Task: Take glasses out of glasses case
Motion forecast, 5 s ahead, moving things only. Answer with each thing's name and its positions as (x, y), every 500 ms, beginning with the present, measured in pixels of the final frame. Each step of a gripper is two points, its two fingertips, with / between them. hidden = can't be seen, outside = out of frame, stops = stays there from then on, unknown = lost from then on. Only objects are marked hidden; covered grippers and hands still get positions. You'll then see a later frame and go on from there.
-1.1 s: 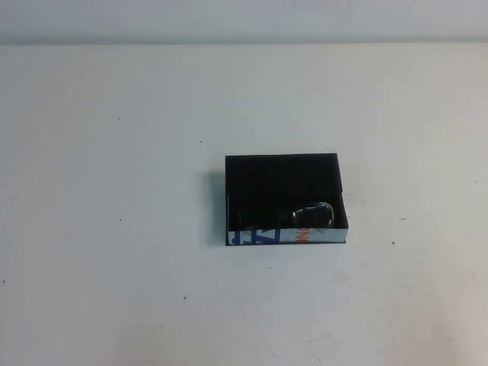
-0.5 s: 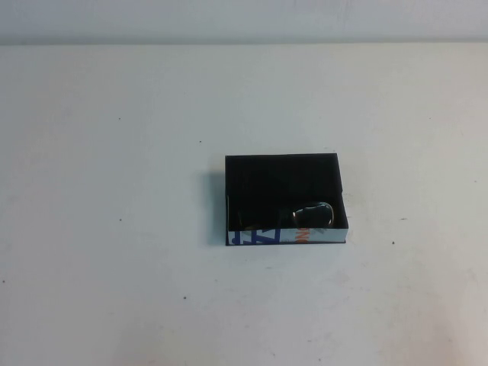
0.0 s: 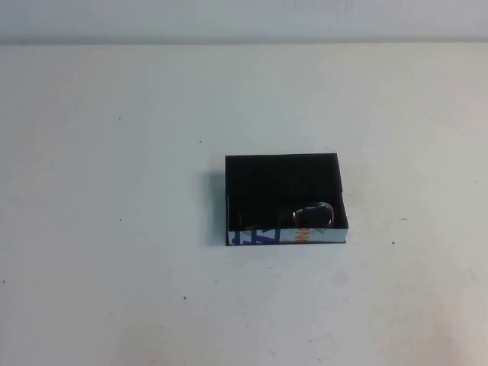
black-framed glasses: (286, 218) (286, 218) (286, 218) (286, 219) (287, 224) (288, 227) (288, 227) (288, 228) (287, 229) (363, 225) (424, 224)
robot's right gripper: outside outside outside (445, 149)/(445, 149) (335, 194)/(336, 170) (297, 207)/(296, 184) (286, 217)/(285, 192) (288, 213)/(289, 190) (287, 224)/(288, 209) (325, 143)/(328, 139) (445, 226)/(450, 226)

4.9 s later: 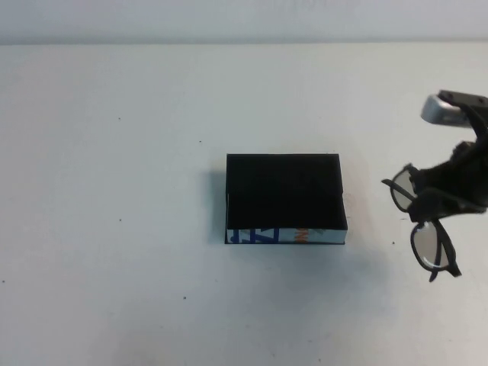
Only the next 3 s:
black-framed glasses: (423, 222) (425, 233) (427, 243) stops
robot's right gripper: (433, 215)/(439, 215) (444, 237)/(450, 238) (441, 203)/(470, 204) outside outside outside outside

